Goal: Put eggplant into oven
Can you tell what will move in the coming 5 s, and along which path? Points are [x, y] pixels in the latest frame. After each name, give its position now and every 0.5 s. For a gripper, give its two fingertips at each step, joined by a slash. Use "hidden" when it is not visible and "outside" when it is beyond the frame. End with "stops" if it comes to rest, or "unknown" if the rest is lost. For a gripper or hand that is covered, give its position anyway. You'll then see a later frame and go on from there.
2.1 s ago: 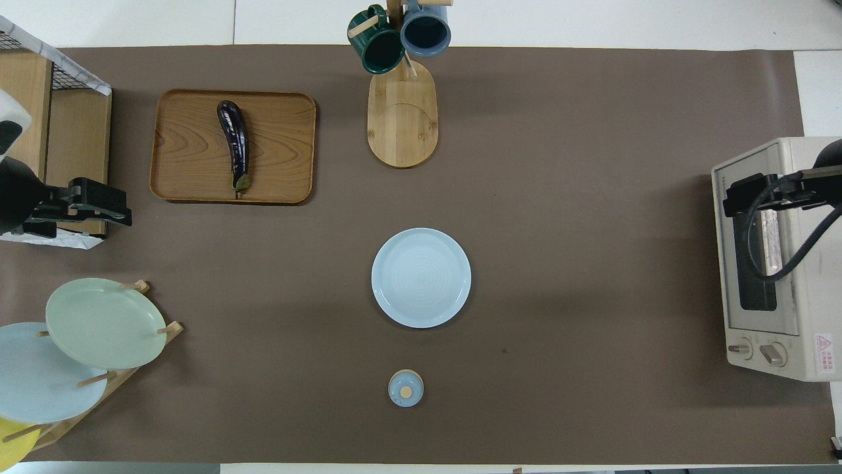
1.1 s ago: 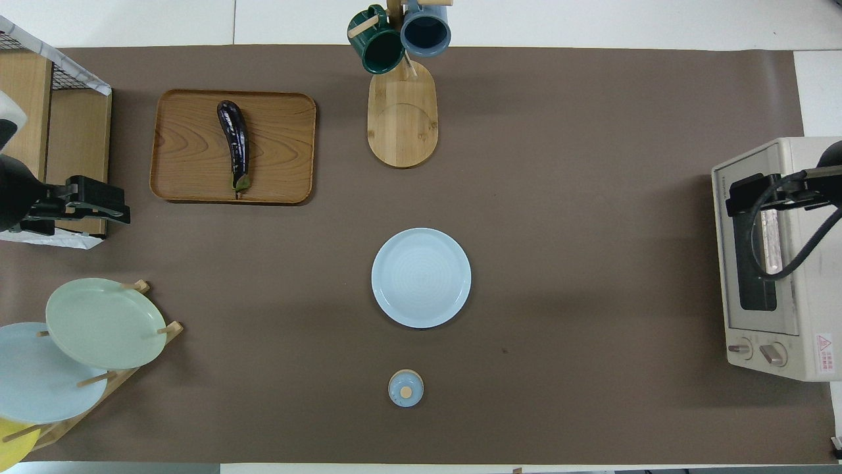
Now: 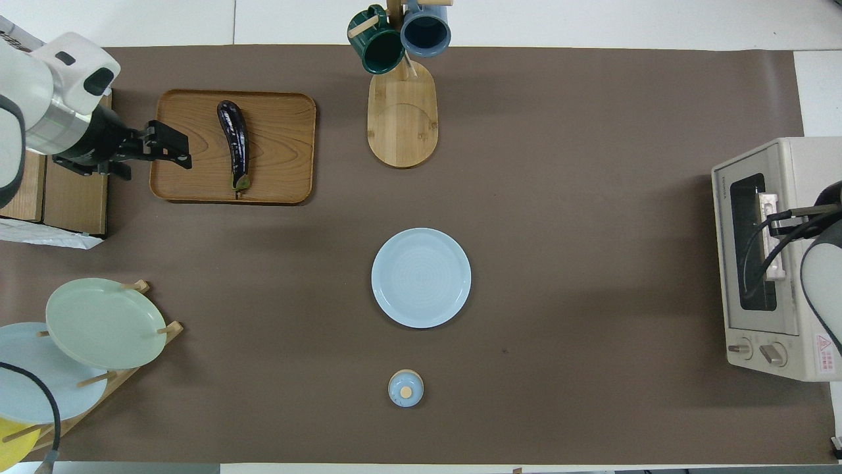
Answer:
purple eggplant: [236, 146] [236, 146] [236, 146] [233, 146] [218, 146] [273, 188] [381, 258] [421, 279] stops
oven door with glass window: [755, 241] [755, 241] [755, 241] [750, 241] [735, 242] [715, 244] [693, 246] [686, 247] stops
robot's left gripper: [195, 151]/[141, 162] [243, 126]/[198, 134] [252, 130]/[211, 137] [248, 136]/[222, 140] [235, 134]/[216, 137] [289, 174]/[267, 181] [406, 245]/[386, 250] [435, 268]/[416, 271] [437, 268]/[418, 271] [442, 265]/[407, 270] [402, 225]/[353, 236]
robot's right gripper: [789, 235]/[789, 235] [787, 236]/[787, 236] [776, 238]/[776, 238] [766, 238]/[766, 238] [739, 238]/[738, 238] [688, 233]/[688, 233] [640, 231]/[639, 231] [634, 229]/[634, 229] [629, 231]/[628, 231] [616, 224]/[616, 224] [603, 210]/[569, 214]

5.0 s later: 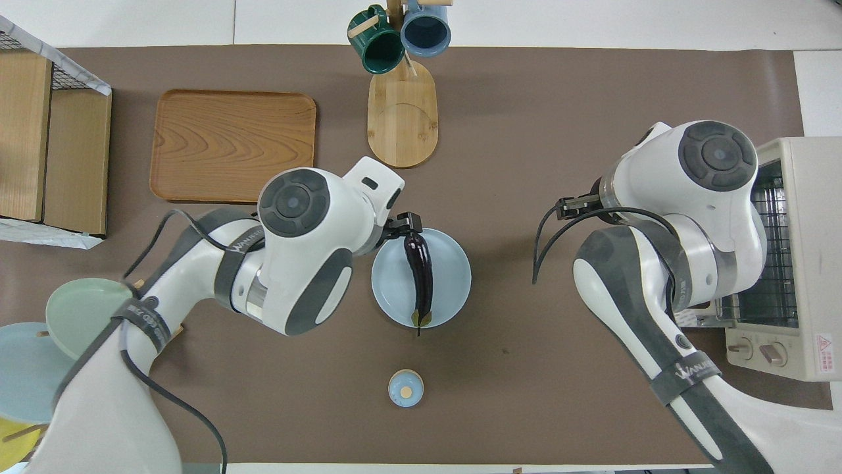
purple eggplant: [422, 279] [422, 279] hidden [422, 279] [425, 279] [427, 280] [473, 271] [559, 232] hidden hidden hidden
light blue plate: [421, 278] [421, 278] [421, 278] [421, 278] [425, 277] [422, 279] [457, 270] [546, 234] hidden hidden hidden
robot's left gripper: [396, 221]/[347, 231] [279, 153]/[224, 169] [183, 160]/[119, 174] [170, 204]/[103, 211] [165, 199]/[97, 204] stops
robot's right gripper: [601, 209]/[564, 214] [519, 217]/[463, 219] [399, 249]/[347, 250] [385, 267]/[354, 269] [387, 278]/[372, 279] [378, 283]/[372, 283] [401, 282]/[400, 282] [545, 215]/[543, 216] [663, 223]/[661, 223] [701, 241]/[699, 241] [705, 257]/[704, 257]

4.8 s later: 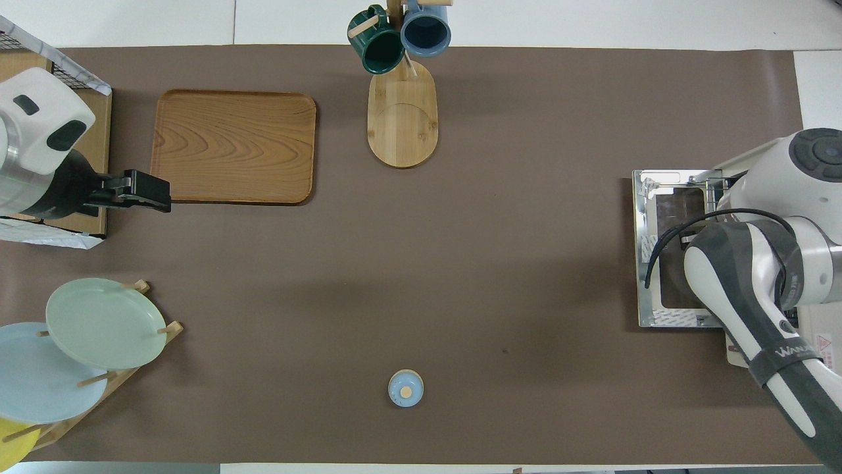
oven door with glass window: [682, 248] [682, 248] [682, 248] [682, 248] [682, 248] [682, 248] [685, 247] [704, 245] [755, 241] stops
robot's right gripper: [706, 255]/[704, 255] [712, 257]/[693, 258] [706, 242]/[687, 244] [628, 236]/[627, 236] [619, 245]/[618, 245] [628, 250]/[628, 250] [632, 250]/[632, 250] [685, 237]/[685, 237] [756, 234]/[755, 234] [771, 241]/[771, 241] [777, 217]/[753, 221]

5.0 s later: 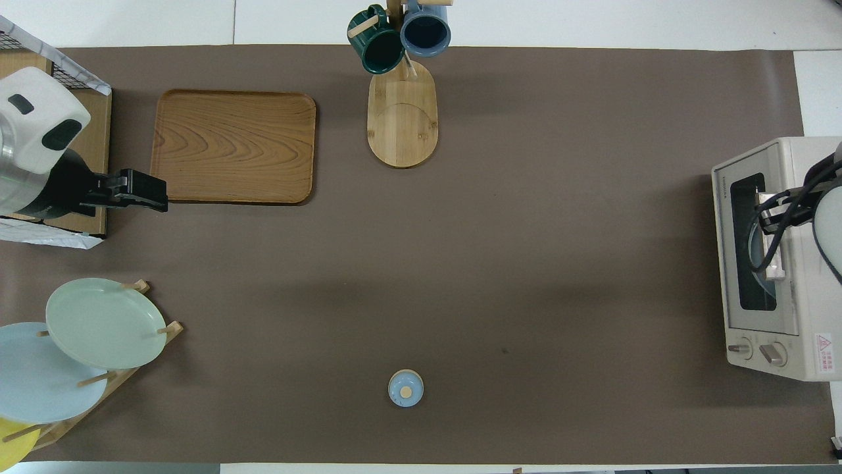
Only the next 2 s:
robot's right gripper: [776, 218]/[756, 222] [784, 209]/[718, 218] [794, 207]/[725, 215] [800, 214]/[730, 221] [813, 216]/[742, 221]

